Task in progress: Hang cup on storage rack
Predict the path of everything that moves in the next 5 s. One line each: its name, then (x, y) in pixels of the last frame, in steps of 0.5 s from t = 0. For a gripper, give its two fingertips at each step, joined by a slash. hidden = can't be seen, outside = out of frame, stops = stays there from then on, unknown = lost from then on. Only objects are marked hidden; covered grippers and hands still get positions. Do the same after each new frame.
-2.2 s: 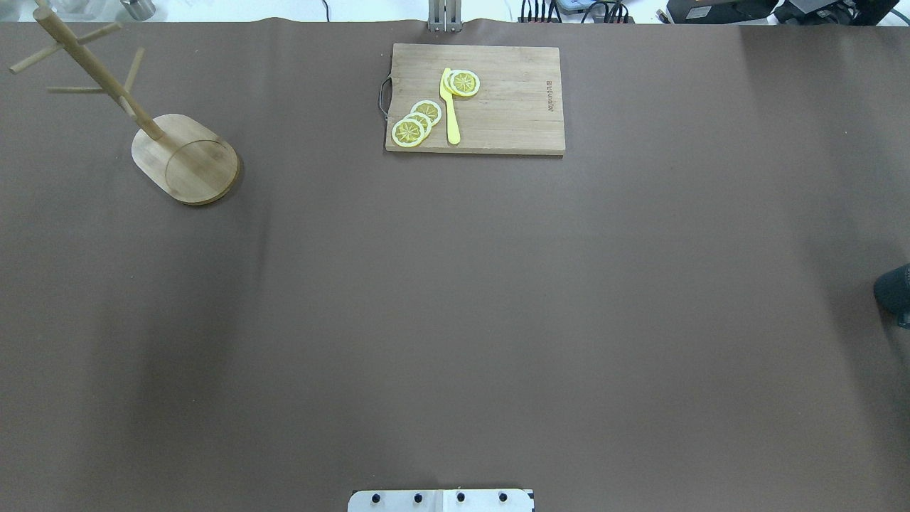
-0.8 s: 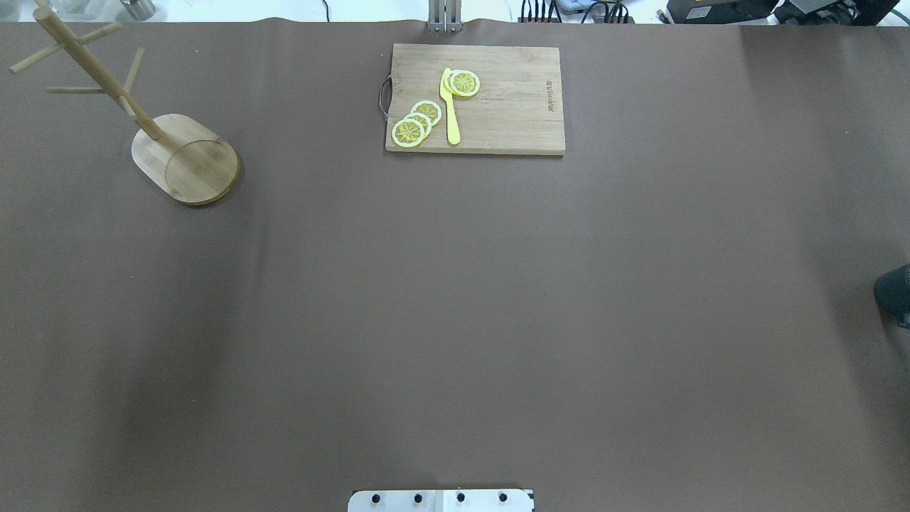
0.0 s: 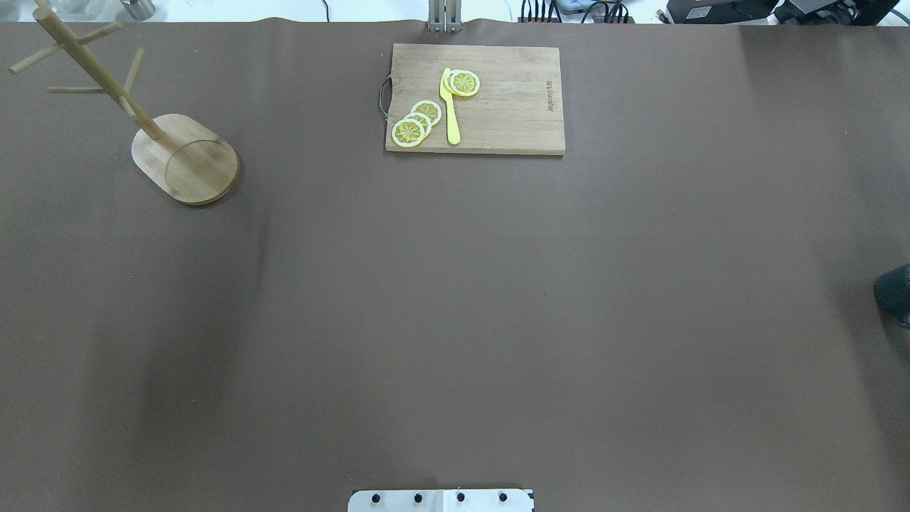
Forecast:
blue mug: (903, 293) (903, 293) (903, 293) (901, 291) (891, 267) (876, 225) (847, 173) (750, 148) (642, 155) (544, 179) (478, 201)
robot's right gripper: outside outside outside outside outside outside (874, 174)/(876, 175) (774, 147)/(776, 148) (667, 157)/(668, 158) (567, 191)/(568, 193) (487, 210)/(488, 212)

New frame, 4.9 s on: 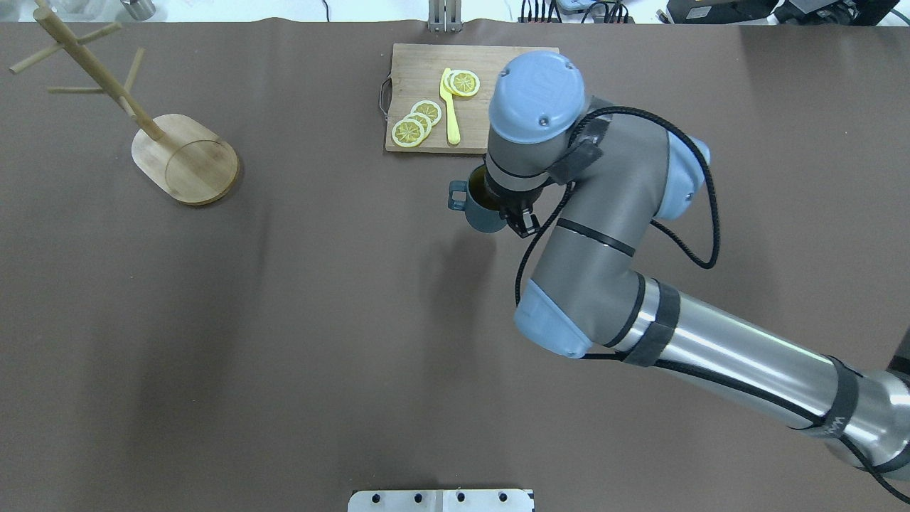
blue mug: (483, 198) (453, 215) (443, 226) (443, 233) stops
robot's left gripper: outside outside outside outside outside outside outside outside outside outside (79, 148)/(111, 188)
robot's right gripper: (502, 209)/(503, 211) (456, 219)/(456, 221) (448, 241)/(448, 244) (447, 242)/(448, 252) (436, 206)/(453, 257) (480, 179)/(515, 227) (592, 163)/(646, 196) (723, 165)/(788, 175) (879, 178)/outside outside outside

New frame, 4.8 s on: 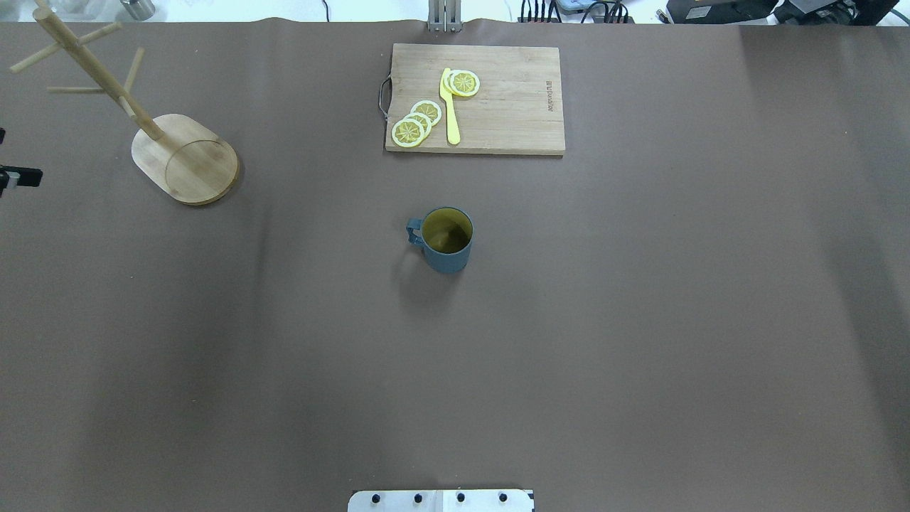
robot's left gripper: (12, 140)/(45, 179) (164, 155)/(194, 193) (272, 179)/(304, 215) (351, 225)/(385, 258) (375, 234)/(403, 259) (389, 231)/(411, 251) (398, 226)/(418, 244) (402, 226)/(417, 238) (409, 227)/(418, 234) (413, 228)/(416, 231) (413, 222)/(416, 223)

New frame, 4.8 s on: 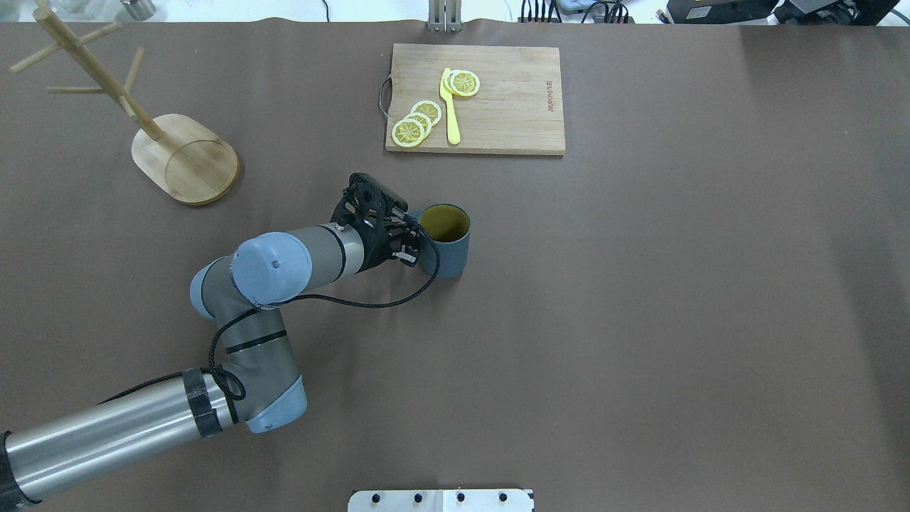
blue mug: (442, 239) (441, 208) (438, 175) (407, 114) (355, 60) (277, 20) (213, 16) (172, 20) (139, 26) (124, 32) (120, 34)
robot's left gripper: (413, 228)/(415, 229) (414, 212)/(417, 213) (417, 191)/(420, 191) (414, 155)/(415, 153) (387, 104)/(387, 100) (311, 59)/(309, 56) (254, 50)/(251, 47) (209, 47)/(206, 44) (187, 57)/(184, 54) (173, 68)/(170, 65) (170, 72)/(167, 69)

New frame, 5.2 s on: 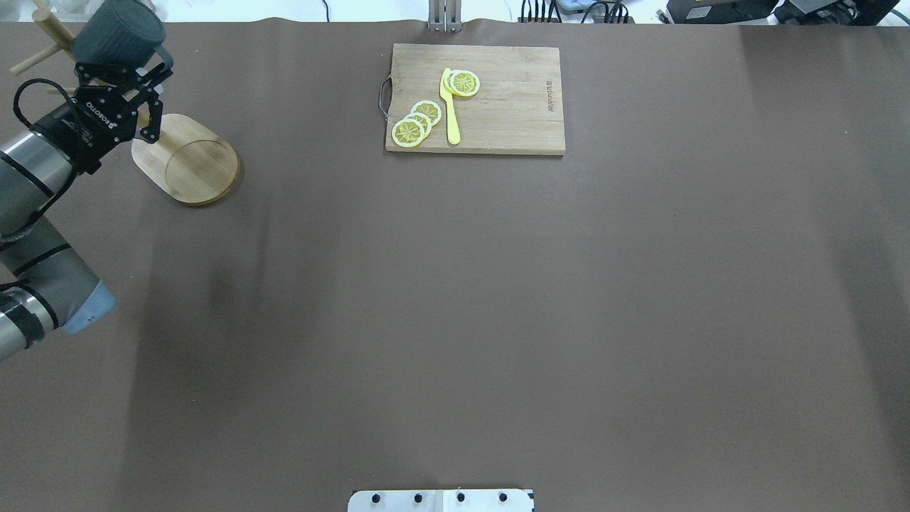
robot's left gripper: (170, 72)/(167, 69) (170, 73)/(165, 68) (183, 94)/(143, 53) (174, 100)/(122, 48) (139, 106)/(79, 49) (97, 123)/(28, 62) (113, 151)/(55, 88) (117, 167)/(70, 113) (83, 181)/(46, 150) (58, 177)/(40, 172) (10, 171)/(16, 196)

